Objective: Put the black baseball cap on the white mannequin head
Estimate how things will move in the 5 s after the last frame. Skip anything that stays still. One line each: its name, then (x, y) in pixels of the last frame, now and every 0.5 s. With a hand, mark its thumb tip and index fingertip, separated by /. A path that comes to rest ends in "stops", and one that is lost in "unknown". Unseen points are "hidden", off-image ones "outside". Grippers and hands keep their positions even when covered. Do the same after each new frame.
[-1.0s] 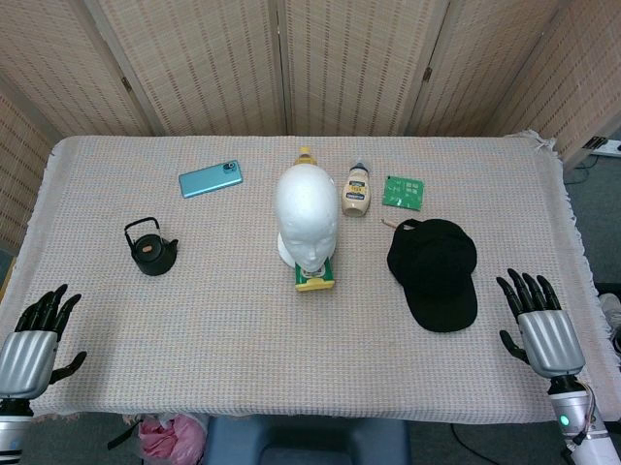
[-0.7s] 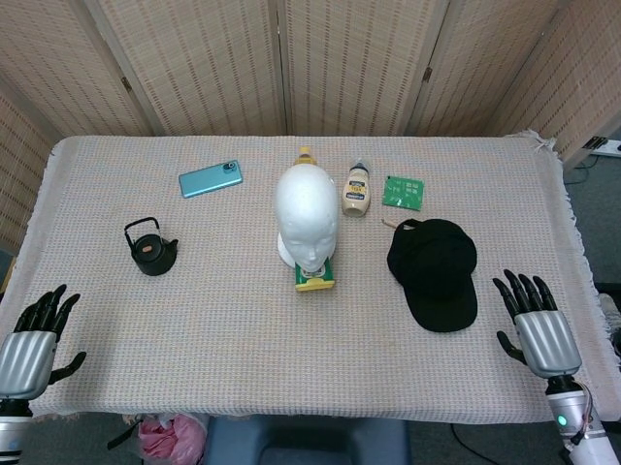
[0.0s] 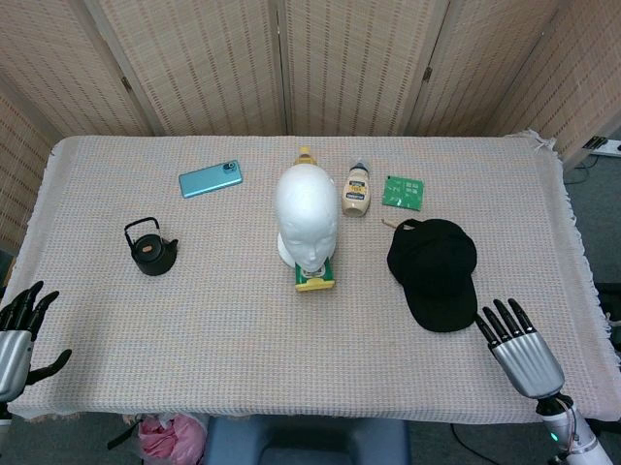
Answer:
black baseball cap: (434, 271) (434, 271) (434, 271) (434, 271) (434, 270) (432, 268) (434, 255) (437, 235) (429, 204) (380, 181) (320, 171)
left hand: (70, 351)/(57, 293) (66, 351)/(53, 293) (47, 349)/(33, 290) (35, 350)/(17, 290) (27, 352)/(7, 290) (17, 353)/(2, 291) (10, 355)/(0, 293) stops
right hand: (490, 345)/(475, 315) (459, 343)/(447, 326) (449, 327)/(439, 316) (444, 321)/(433, 313) (444, 313)/(432, 302) (442, 308)/(430, 297) (445, 294)/(435, 285) (449, 273)/(441, 264) (441, 251)/(431, 239) (391, 234)/(378, 222) (321, 224)/(306, 212)

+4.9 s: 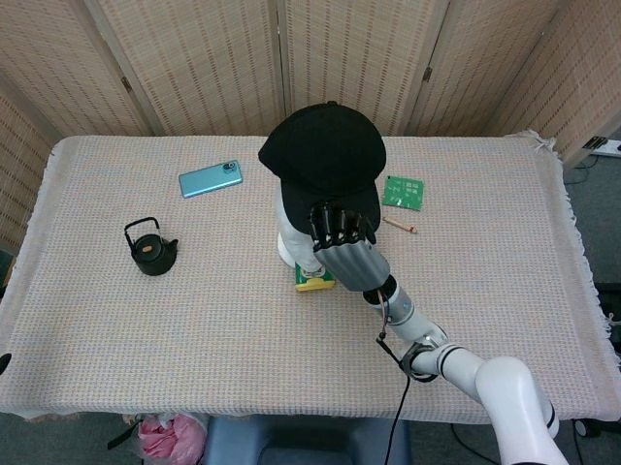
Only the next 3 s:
black baseball cap: (325, 168) (298, 184) (296, 202) (302, 215) (310, 220) stops
left hand: (10, 355)/(0, 293) (9, 359)/(0, 296) (11, 361)/(0, 298) (10, 360)/(0, 297) (11, 360)/(0, 297) (14, 359)/(0, 296) (40, 354)/(17, 293)
right hand: (328, 222)/(313, 209) (292, 233)/(277, 223) (290, 252)/(274, 243) (295, 265)/(278, 257) (294, 271)/(267, 247) (347, 287)/(337, 258) (478, 308)/(481, 253)

